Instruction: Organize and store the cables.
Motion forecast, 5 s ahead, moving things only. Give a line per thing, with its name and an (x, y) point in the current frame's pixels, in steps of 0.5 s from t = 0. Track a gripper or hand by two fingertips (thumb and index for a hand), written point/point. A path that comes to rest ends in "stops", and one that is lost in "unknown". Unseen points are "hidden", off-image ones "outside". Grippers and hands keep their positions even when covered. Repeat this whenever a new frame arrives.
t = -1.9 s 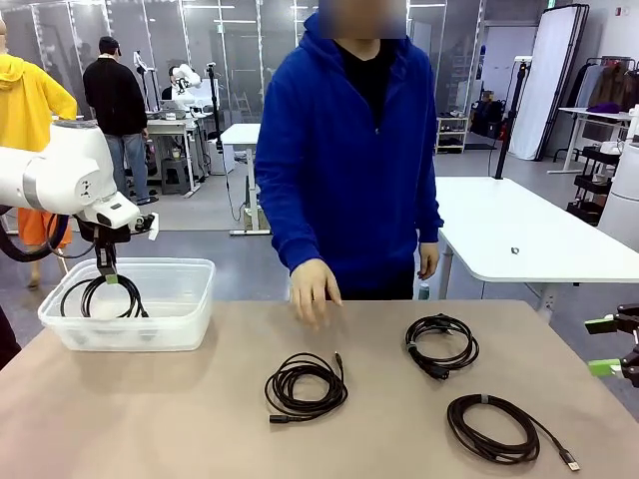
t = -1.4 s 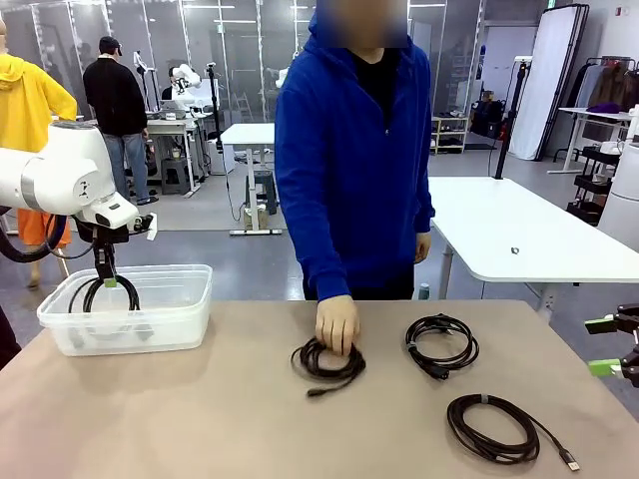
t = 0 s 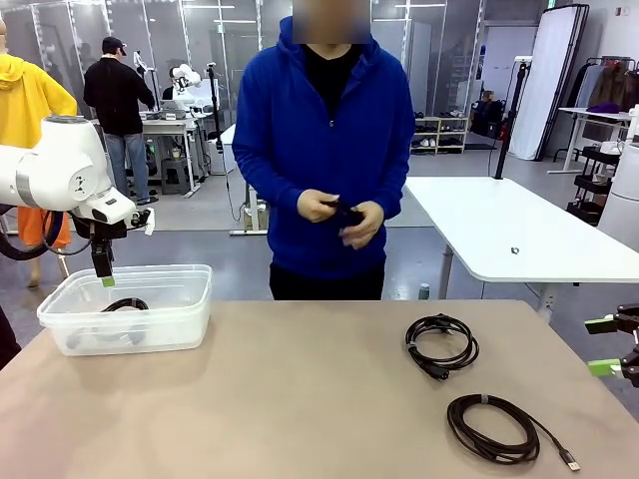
coiled thin black extension cable: (340, 213) (391, 202) (402, 206) (397, 211) (392, 205) (392, 203) (385, 207) (390, 205) (407, 204) hidden hidden
hand on the left: (337, 198)/(334, 212) (391, 197)/(394, 211) (403, 200)/(407, 216) (393, 205)/(396, 221) (386, 206)/(386, 214) (396, 208)/(388, 214) (384, 201)/(396, 217) (391, 200)/(404, 214) (406, 199)/(407, 216) (464, 197)/(463, 206) (494, 200)/(494, 208)
hand on the right: (353, 209)/(342, 233) (401, 190)/(394, 193) (411, 196)/(404, 198) (408, 206)/(398, 205) (401, 200)/(393, 210) (406, 201)/(393, 198) (403, 207)/(388, 201) (409, 208)/(392, 202) (419, 206)/(409, 207) (463, 191)/(460, 200) (485, 191)/(483, 198)
robot's left gripper: (107, 284)/(109, 261) (107, 284)/(109, 261) (110, 277)/(111, 254) (96, 251)/(94, 230) (76, 266)/(74, 243) (63, 271)/(63, 245) (56, 285)/(61, 254) (26, 311)/(39, 274) outside outside outside
robot's right gripper: (587, 330)/(590, 368) (587, 330)/(590, 368) (582, 331)/(587, 369) (576, 320)/(576, 355) (586, 310)/(584, 343) (596, 300)/(595, 335) (579, 287)/(576, 322) (494, 290)/(478, 321) (459, 311)/(436, 337) (451, 313)/(427, 337) (448, 317)/(423, 338)

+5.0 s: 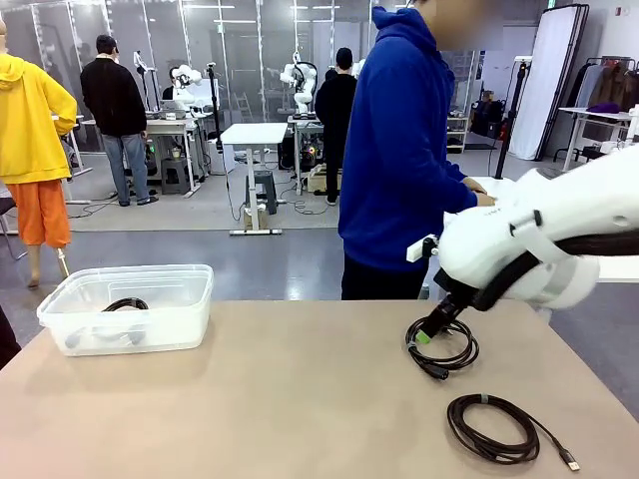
coiled black power cord: (441, 345) (441, 345) (441, 345) (441, 345) (439, 346) (434, 344) (428, 338) (420, 316) (384, 309) (348, 323) (323, 350)
coiled thin black extension cable: hidden hidden hidden (397, 205) (346, 203) (305, 195) (312, 185) (325, 187) hidden hidden (335, 185)
hand on the left: (494, 200)/(494, 208) outside outside (367, 177)/(374, 185) (328, 171)/(331, 180) (300, 170)/(300, 179) (309, 165)/(313, 180) (324, 170)/(329, 184) (338, 180)/(339, 190) (338, 177)/(337, 188) (338, 177)/(334, 184)
hand on the right: (485, 191)/(483, 198) outside outside (402, 192)/(400, 203) (354, 188)/(351, 198) (312, 175)/(311, 184) (324, 158)/(320, 180) (334, 178)/(328, 189) (343, 182)/(339, 191) outside (341, 177)/(343, 184)
robot's right gripper: (448, 317)/(423, 338) (429, 313)/(399, 325) (428, 332)/(395, 341) (424, 341)/(391, 349) (415, 349)/(395, 354) (411, 349)/(401, 352) (407, 345)/(401, 347) (400, 315)/(394, 318) (363, 313)/(357, 317) (326, 332)/(321, 337) (306, 363)/(302, 368)

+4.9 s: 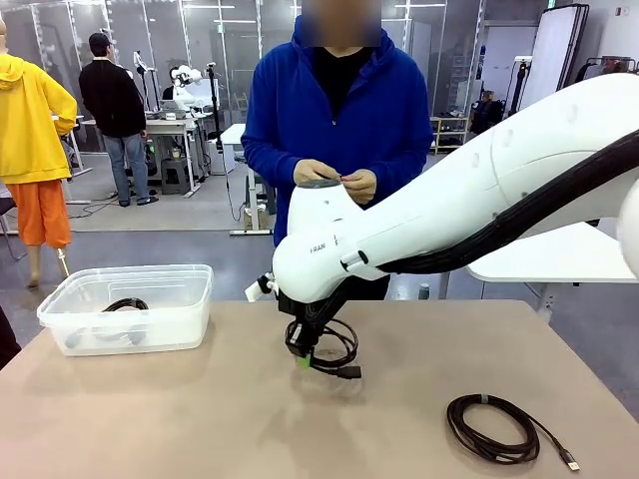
coiled black power cord: (324, 347) (319, 359) stops
robot's left gripper: outside outside outside outside outside outside outside outside outside outside (125, 362)/(161, 312)
robot's right gripper: (309, 356)/(304, 361) (304, 375)/(300, 380) (309, 356)/(292, 376) (320, 330)/(298, 352) (379, 298)/(359, 318) (472, 290)/(458, 313) (568, 286)/(558, 312) (619, 332)/(624, 366) stops

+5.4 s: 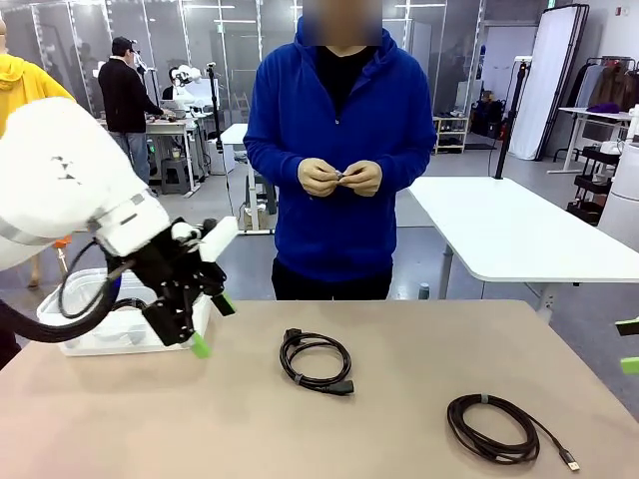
hand on the right: (343, 173)/(340, 180) (339, 172)/(336, 179) (340, 171)/(337, 179) (340, 170)/(337, 178) (343, 170)/(340, 178) (344, 175)/(341, 183) (343, 178)/(340, 185) (340, 177)/(336, 184) (338, 179)/(334, 186) (338, 182)/(335, 189) (339, 184)/(335, 191)
robot's left gripper: (204, 354)/(230, 313) (242, 366)/(259, 329) (240, 365)/(258, 328) (275, 377)/(286, 345) (291, 368)/(296, 339) (294, 367)/(298, 338) (295, 371)/(299, 340) (303, 382)/(307, 352) (301, 388)/(304, 358) (299, 387)/(305, 357) (290, 384)/(308, 355)

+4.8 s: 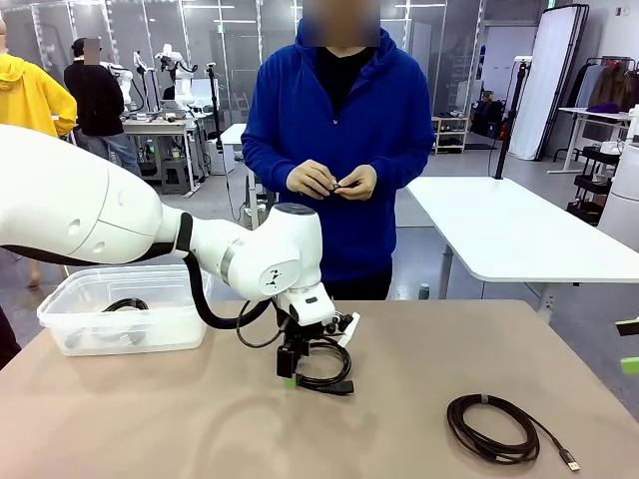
coiled black power cord: (316, 364) (316, 365) (317, 365) (317, 365) (315, 353) (314, 324) (310, 298) (293, 279) (222, 272) (139, 267) (119, 282)
coiled thin black extension cable: (334, 187) (334, 188) (329, 190) (320, 192) (315, 199) (315, 211) (321, 226) (354, 250) (386, 273) (419, 294) (433, 312)
hand on the left: (334, 181)/(332, 190) (335, 186)/(332, 193) (329, 186)/(326, 197) (312, 186)/(314, 200) (297, 188)/(308, 202) outside outside (341, 244)/(341, 263) (324, 260)/(322, 273) (302, 280)/(297, 285) (291, 283)/(286, 286)
hand on the right: (338, 184)/(335, 191) (339, 186)/(335, 193) (336, 186)/(333, 199) (332, 186)/(325, 200) (330, 191)/(322, 203) (333, 204)/(326, 211) (341, 220)/(334, 224) (369, 248)/(360, 254) (397, 269)/(396, 275) (426, 288)/(435, 293) (443, 290)/(455, 295)
robot's left gripper: (292, 384)/(306, 354) (290, 391)/(310, 361) (298, 384)/(302, 377) (298, 384)/(303, 378) (299, 374)/(304, 368) (294, 313)/(299, 308) (295, 311)/(300, 305) (285, 296)/(289, 291) (199, 231)/(202, 225) (131, 265)/(131, 259) (109, 298)/(108, 292)

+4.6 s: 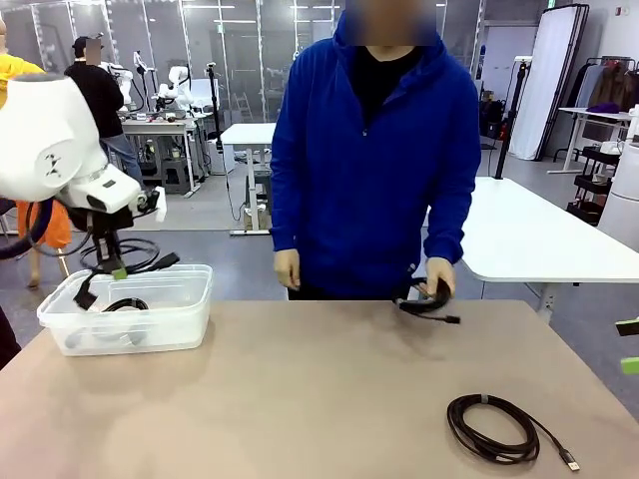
coiled black power cord: (122, 266) (118, 286) (114, 306) (112, 321) (113, 329) stops
coiled thin black extension cable: (425, 298) (435, 316) (445, 333) (451, 343) stops
hand on the left: (298, 284)/(293, 287) (289, 282)/(284, 286) (281, 281)/(276, 285) (263, 281)/(259, 286) (231, 285)/(229, 289) (252, 283)/(249, 289) (254, 279)/(251, 285) (261, 281)/(258, 286) (269, 282)/(265, 287) stops
hand on the right: (431, 291)/(442, 296) (446, 289)/(458, 295) (460, 287)/(473, 294) (441, 282)/(452, 289) (371, 273)/(375, 278) (351, 283)/(355, 288) (359, 288)/(363, 293) (366, 287)/(370, 292) (372, 285)/(376, 290) (367, 287)/(371, 292) (367, 287)/(371, 292)
robot's left gripper: (121, 275)/(121, 269) (110, 301)/(109, 295) (112, 317)/(109, 306) (109, 313)/(102, 294) (106, 305)/(97, 280) (110, 304)/(100, 280) (109, 304)/(100, 280) (109, 304)/(100, 281) (101, 287)/(92, 262) (55, 276)/(46, 246) (9, 303)/(13, 265)
robot's right gripper: (618, 331)/(623, 366) (618, 331)/(623, 366) (618, 331)/(623, 366) (618, 331)/(623, 366) (618, 331)/(623, 366) (617, 331)/(623, 366) (617, 331)/(623, 366) (618, 331)/(623, 366) (615, 323)/(620, 362) (586, 311)/(594, 351) (555, 312)/(563, 352)

